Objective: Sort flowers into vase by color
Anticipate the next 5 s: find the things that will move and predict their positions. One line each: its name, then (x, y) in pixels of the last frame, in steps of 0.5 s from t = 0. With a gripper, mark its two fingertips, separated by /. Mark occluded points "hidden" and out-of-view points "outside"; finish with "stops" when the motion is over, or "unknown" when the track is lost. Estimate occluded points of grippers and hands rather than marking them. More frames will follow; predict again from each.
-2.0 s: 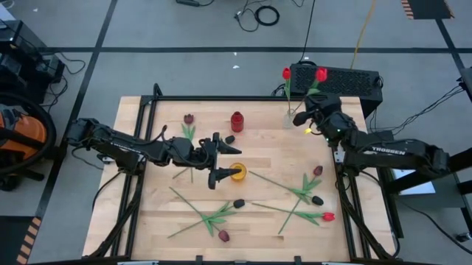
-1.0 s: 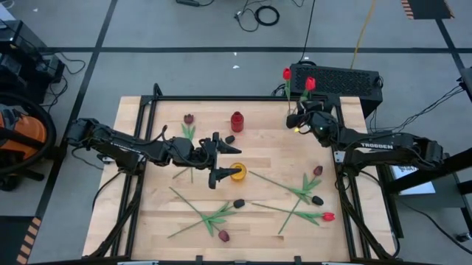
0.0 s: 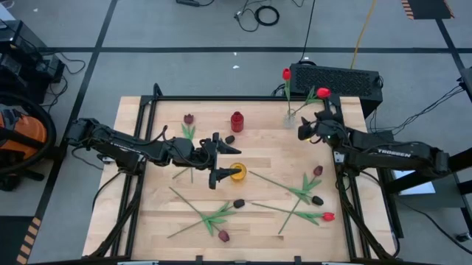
red tulip: (299, 213) (299, 213) (299, 213) (299, 213) (299, 213) (299, 213) (299, 213) (299, 213) (299, 213) (293, 212) (285, 212)
robot's left gripper: (241, 153)/(241, 170) (241, 161)/(239, 180) (252, 181)/(248, 202) (272, 196)/(268, 215) (279, 206)/(275, 223) (278, 202)/(275, 217) (273, 205)/(271, 215) (268, 204)/(267, 209) (266, 204)/(266, 204) (263, 204)/(263, 204) (251, 207)/(251, 207)
robot's right gripper: (301, 118)/(313, 114) (299, 137)/(307, 130) (295, 152)/(300, 144) (296, 156)/(297, 146) (299, 154)/(300, 144) stops

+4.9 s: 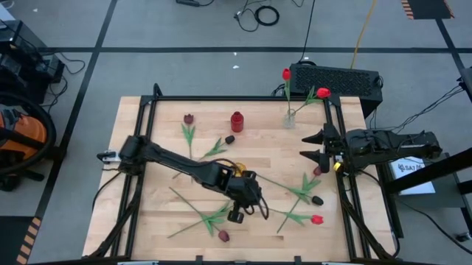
red tulip: (285, 213) (289, 205) (300, 186) (317, 164) (321, 166) (318, 166) (314, 151) (319, 126) (311, 108) (300, 111) (295, 118)
robot's left gripper: (253, 205)/(253, 205) (244, 204)/(244, 204) (246, 176)/(246, 176) (265, 166)/(265, 166) (266, 166)/(266, 166) (264, 166)/(264, 166) (234, 145)/(239, 157) (230, 148)/(234, 158) (231, 150)/(235, 160) stops
robot's right gripper: (299, 153)/(301, 141) (295, 156)/(298, 144) (288, 158)/(286, 144) (294, 173)/(290, 155) (288, 176)/(287, 164) (287, 168)/(287, 168) (283, 146)/(283, 146) (304, 117)/(304, 117) (306, 94)/(306, 94) (292, 102)/(292, 102) (287, 106)/(287, 106)

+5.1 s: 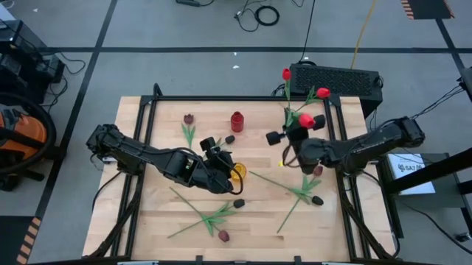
red tulip: (294, 119) (285, 155) (277, 156) (293, 119) (295, 99) (293, 99) (292, 99) (291, 102) (290, 104) stops
robot's right gripper: (286, 109)/(286, 109) (274, 149)/(274, 149) (267, 152)/(267, 152) (296, 117)/(296, 117) (294, 103)/(294, 103) (292, 103)/(292, 103) (291, 103)/(291, 103) (288, 105)/(288, 105) (289, 109)/(293, 106) (295, 117)/(305, 109) (300, 131)/(309, 122)

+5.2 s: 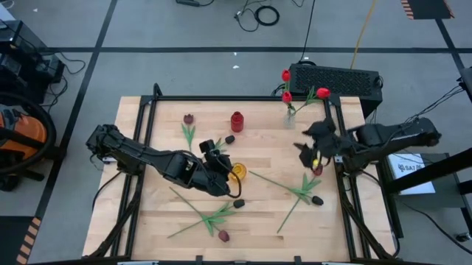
robot's left gripper: (229, 156)/(232, 166) (222, 155)/(225, 165) (203, 137)/(209, 145) (202, 159)/(206, 167) (217, 195)/(219, 206) (211, 208)/(212, 218) (214, 210)/(215, 220) (218, 211)/(220, 221) (219, 211)/(221, 221) (220, 209)/(222, 219) (241, 205)/(243, 216)
robot's right gripper: (294, 144)/(301, 133) (273, 188)/(271, 172) (269, 183)/(268, 168) (269, 179)/(269, 164) (272, 179)/(272, 164) (275, 179)/(276, 164) (277, 178)/(280, 164) (292, 196)/(295, 184) (292, 197)/(295, 184) (292, 193)/(292, 189) (295, 194)/(295, 193)

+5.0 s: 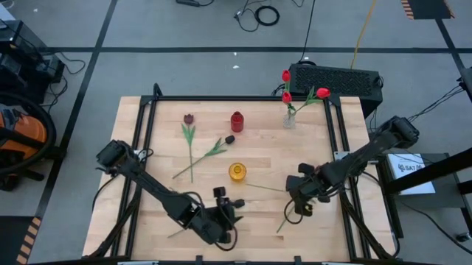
black tulip: (292, 193) (289, 194) (287, 193) (286, 191) (285, 188) (263, 179) (237, 153) (246, 166) (251, 173) (252, 173) (257, 178)
robot's left gripper: (241, 205)/(243, 216) (264, 193)/(263, 206) (267, 179)/(266, 197) (265, 184)/(265, 191) (261, 185)/(261, 186) (237, 179)/(237, 179) (215, 161)/(215, 161) (222, 165)/(222, 165) (234, 179)/(234, 179) (244, 179)/(244, 179) (246, 184)/(246, 184)
robot's right gripper: (295, 194)/(295, 193) (289, 195)/(289, 194) (287, 193)/(287, 193) (286, 193)/(286, 193) (283, 190)/(284, 186) (276, 183)/(277, 174) (276, 189)/(276, 178) (251, 180)/(252, 169) (248, 184)/(248, 173) (235, 185)/(235, 174) (236, 193)/(234, 182)

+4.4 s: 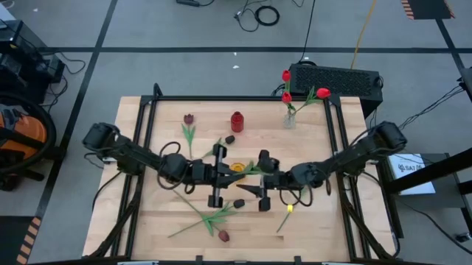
black tulip: (251, 172) (256, 177) (260, 182) (264, 185) (266, 183) (261, 179) (249, 172) (242, 174) (243, 172) (241, 163) (232, 127)
robot's left gripper: (244, 177)/(244, 177) (245, 185)/(245, 185) (249, 184)/(248, 185) (252, 186)/(252, 187) (255, 183)/(255, 184) (255, 176)/(253, 185) (248, 163)/(249, 175) (248, 166)/(249, 179) (248, 168)/(248, 176) (249, 172)/(249, 174) (240, 150)/(240, 151)
robot's right gripper: (237, 184)/(237, 174) (236, 193)/(234, 183) (243, 189)/(243, 178) (253, 189)/(253, 177) (251, 184)/(251, 183) (254, 180)/(254, 179) (247, 173)/(247, 173) (242, 177)/(242, 177) (243, 175)/(243, 175) (243, 177)/(244, 174) (260, 173)/(261, 166)

